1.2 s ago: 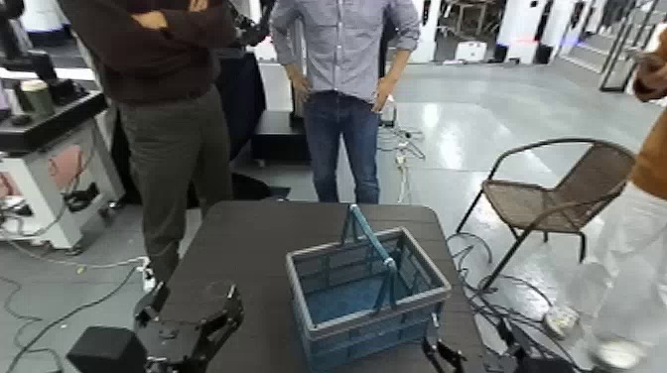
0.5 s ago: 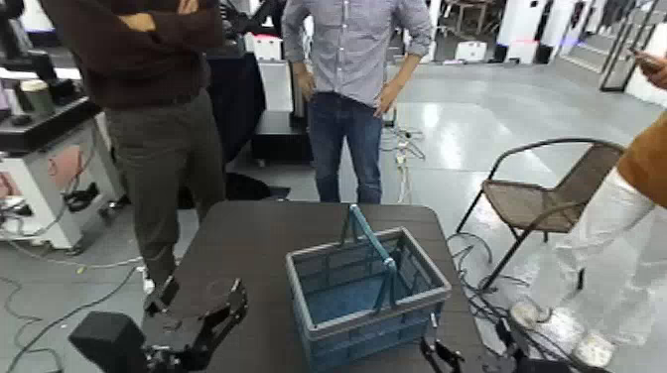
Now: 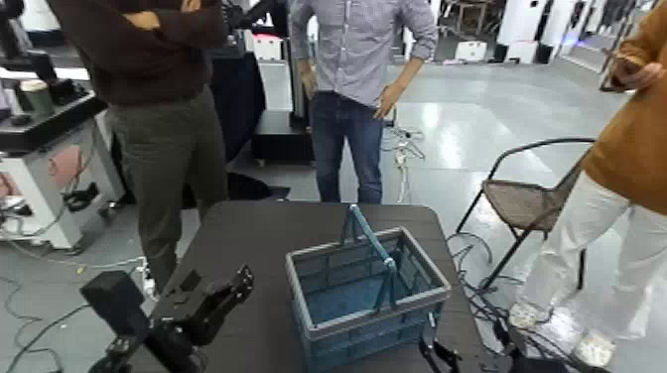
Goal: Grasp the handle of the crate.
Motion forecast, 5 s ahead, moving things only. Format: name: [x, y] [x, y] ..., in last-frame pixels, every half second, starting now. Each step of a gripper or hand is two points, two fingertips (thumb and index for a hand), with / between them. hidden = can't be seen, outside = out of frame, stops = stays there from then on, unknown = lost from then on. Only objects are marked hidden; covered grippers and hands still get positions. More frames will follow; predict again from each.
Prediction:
blue plastic crate with handle: [367, 296] [367, 296] [367, 296] [367, 296] [367, 296] [367, 296] [367, 296] [367, 296] [367, 292] [366, 287] [366, 282]
brown wicker chair: [550, 203] [550, 203] [550, 203] [550, 203] [550, 203] [550, 203] [550, 203] [550, 203] [554, 199] [558, 194] [563, 189]
hand of person in orange sweater on the left: [617, 65]/[611, 75] [602, 77]/[597, 89] [594, 73]/[589, 84] [595, 74]/[590, 86] [596, 75]/[591, 88] outside outside outside outside outside [638, 134]/[632, 142]
hand of person in orange sweater on the right: [628, 64]/[617, 72] [617, 81]/[604, 89] [611, 76]/[598, 84] [613, 75]/[600, 84] [615, 75]/[601, 83] outside outside outside outside outside [650, 105]/[638, 113]
robot's left gripper: [197, 278]/[247, 273] [251, 277]/[276, 255] [288, 269]/[303, 239] [311, 262]/[327, 229] [326, 263]/[343, 229] [343, 260]/[360, 226] [363, 256]/[381, 221] [368, 249]/[385, 216] [381, 241]/[390, 225] [387, 241]/[388, 238] [395, 237]/[396, 235]
robot's right gripper: [430, 327]/[499, 329] [426, 326]/[494, 327] [424, 324]/[491, 325] [421, 323]/[488, 324] [416, 322]/[483, 323] [413, 322]/[479, 323] stops

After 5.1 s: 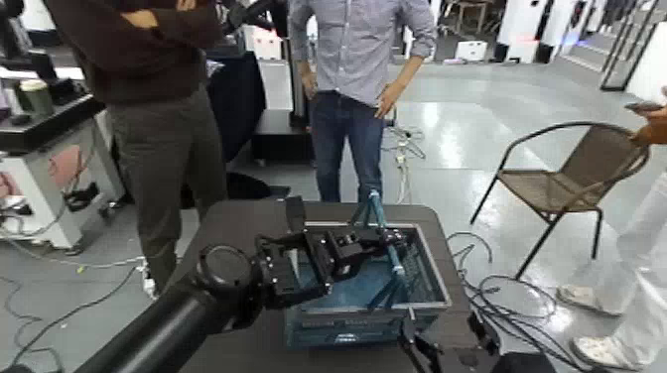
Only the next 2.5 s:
blue plastic crate with handle: [366, 281] [354, 292] [342, 303] [329, 314] [336, 335] [340, 345]
brown wicker chair: [564, 188] [572, 187] [580, 186] [588, 185] stops
hand of person in orange sweater on the left: [638, 134]/[632, 142] [589, 125]/[583, 133] [539, 116]/[535, 125] [490, 107]/[487, 117] [458, 116]/[456, 126] [464, 123]/[462, 133]
hand of person in orange sweater on the right: [650, 105]/[638, 113] [610, 90]/[596, 98] [570, 74]/[555, 83] [529, 58]/[514, 68] [527, 63]/[512, 70] [540, 69]/[524, 76]
robot's left gripper: [397, 238]/[398, 235] [395, 243]/[396, 240] [386, 253]/[387, 250] [368, 269]/[368, 266] [367, 294]/[368, 290] [365, 309]/[365, 306]
robot's right gripper: [410, 321]/[475, 322] [415, 320]/[481, 322] [417, 319]/[484, 321] [422, 318]/[491, 321] stops

